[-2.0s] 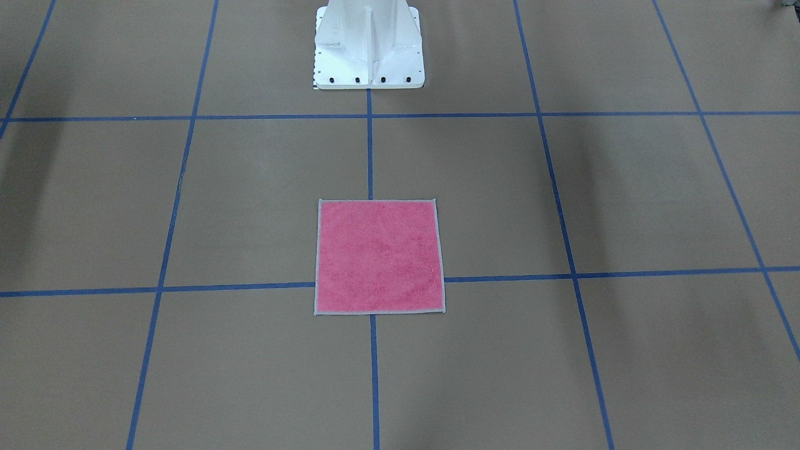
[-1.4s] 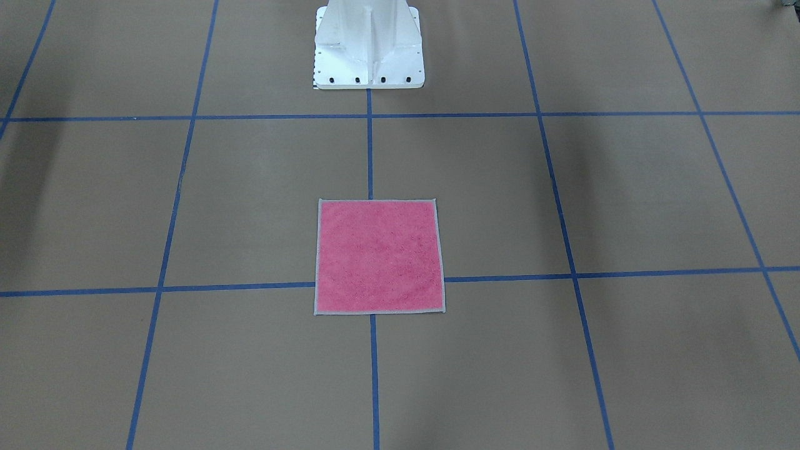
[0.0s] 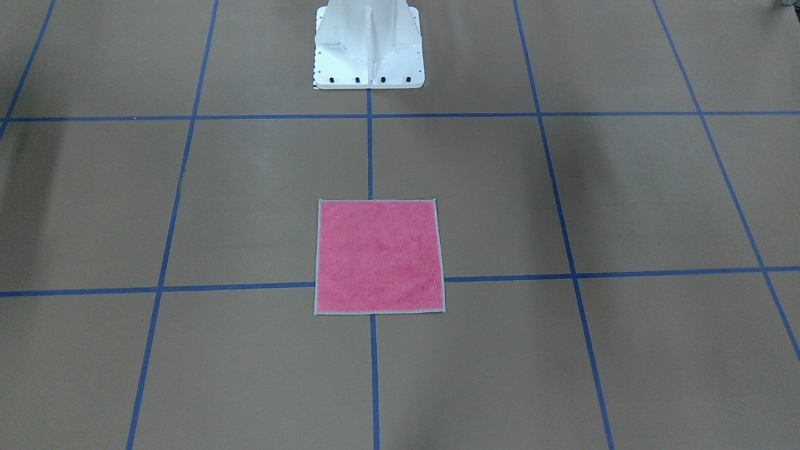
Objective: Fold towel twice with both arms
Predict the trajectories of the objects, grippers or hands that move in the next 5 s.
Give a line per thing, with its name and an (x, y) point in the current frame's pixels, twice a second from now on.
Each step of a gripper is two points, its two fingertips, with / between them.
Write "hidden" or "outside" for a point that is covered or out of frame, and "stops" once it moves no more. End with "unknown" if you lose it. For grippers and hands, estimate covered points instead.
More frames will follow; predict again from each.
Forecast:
robot's left gripper: outside outside outside/(775, 228) (714, 248)/(669, 237) (592, 236)/(552, 233) (497, 216)/(459, 218) (452, 201)/(417, 206) (433, 205)/(404, 212) (431, 207)/(410, 212) (435, 204)/(413, 209) (437, 202)/(416, 207)
robot's right gripper: outside outside outside (46, 230)/outside (141, 238)/(96, 236) (211, 219)/(171, 214) (257, 200)/(220, 194) (266, 196)/(229, 190) stops

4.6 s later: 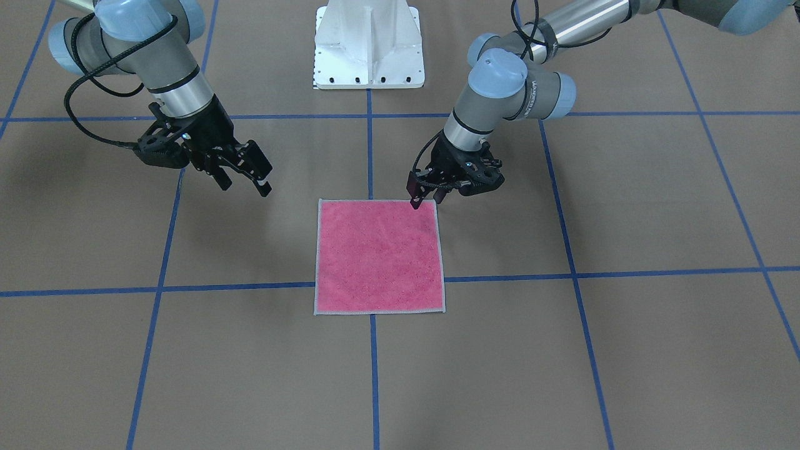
robot's right gripper: (267, 195)/(230, 190) (266, 196)/(229, 190) (266, 195)/(229, 190) (266, 196)/(229, 190) (266, 195)/(229, 190) (267, 195)/(230, 190) (283, 192)/(246, 187) (317, 197)/(283, 189) (330, 206)/(303, 199) stops

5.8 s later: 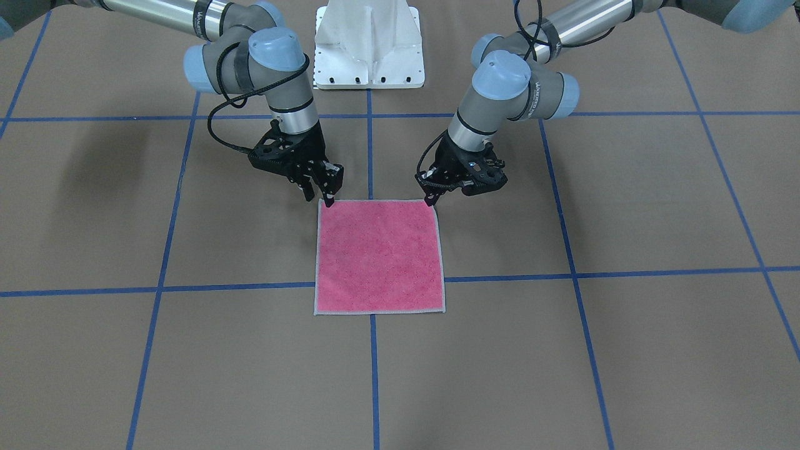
pink and grey towel: (379, 256) (379, 256) (379, 256) (379, 256) (377, 250) (374, 241) (372, 241) (370, 243) (369, 245) (368, 256) (368, 262)
robot's left gripper: (426, 206)/(426, 206) (426, 207)/(426, 207) (426, 206)/(426, 206) (426, 206)/(426, 206) (425, 205)/(425, 205) (421, 192)/(421, 192) (429, 184)/(429, 184) (437, 203)/(437, 203) (424, 213)/(424, 213) (425, 232)/(424, 232) (430, 245)/(429, 245)
robot's right gripper: (330, 207)/(311, 202) (331, 208)/(313, 203) (331, 207)/(321, 204) (329, 206)/(323, 204) (325, 205)/(325, 205) (322, 190)/(322, 190) (318, 181)/(318, 181) (310, 194)/(310, 194) (302, 205)/(301, 205) (299, 224)/(299, 224) (302, 242)/(302, 242)

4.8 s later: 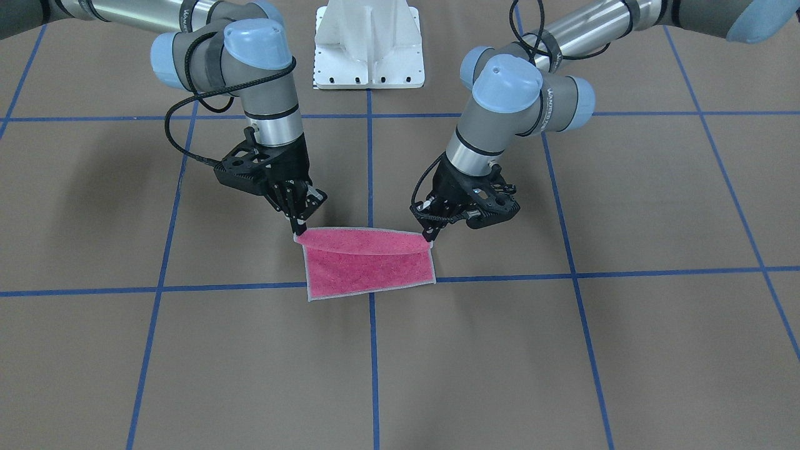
robot's left gripper: (427, 241)/(426, 241) (433, 249)/(433, 249) (430, 257)/(430, 257) (430, 262)/(429, 262) (434, 266)/(433, 266) (457, 274)/(434, 284) (454, 273)/(425, 282) (455, 260)/(416, 270) (449, 254)/(413, 260) (438, 258)/(410, 262) (431, 260)/(411, 263)
robot's right gripper: (301, 233)/(300, 233) (304, 250)/(303, 250) (307, 256)/(307, 256) (311, 267)/(311, 267) (310, 272)/(308, 272) (314, 295)/(289, 284) (311, 302)/(268, 287) (280, 308)/(230, 299) (224, 310)/(169, 311) (210, 308)/(154, 312) (209, 308)/(153, 312)

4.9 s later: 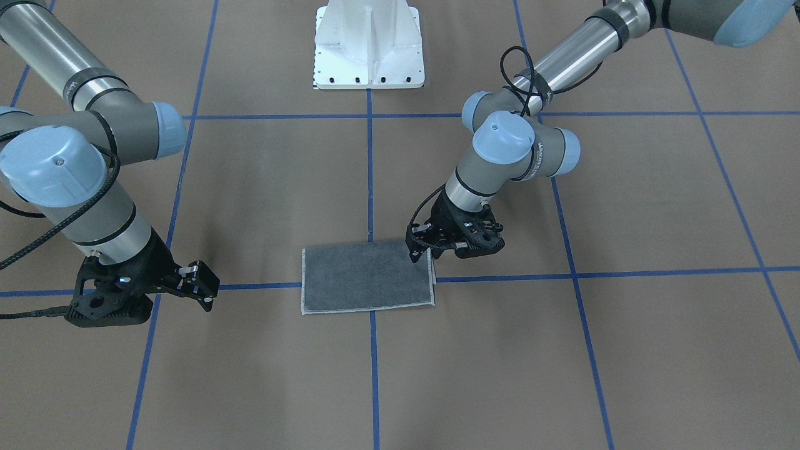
robot's left gripper: (432, 260)/(410, 263) (432, 258)/(411, 261) (431, 254)/(411, 257) (434, 253)/(413, 257) (433, 250)/(411, 255) (427, 250)/(414, 253) (429, 246)/(416, 249) (435, 240)/(419, 244) (435, 241)/(420, 247) (437, 245)/(421, 253) (435, 245)/(419, 254)

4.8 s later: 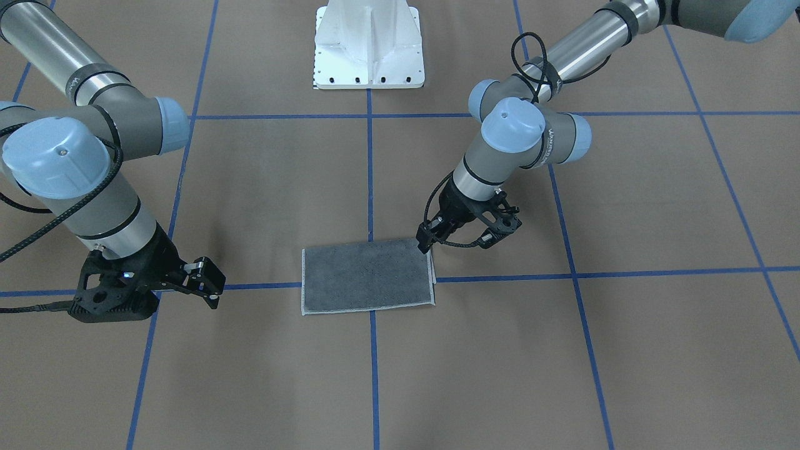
robot's left gripper: (436, 245)/(420, 254) (433, 243)/(416, 253) (428, 239)/(412, 249) (426, 240)/(412, 248) (424, 242)/(414, 247) (423, 242)/(414, 247) (424, 242)/(413, 248) (427, 242)/(416, 249) (428, 242)/(416, 249) (424, 244)/(418, 247) (418, 243)/(418, 243)

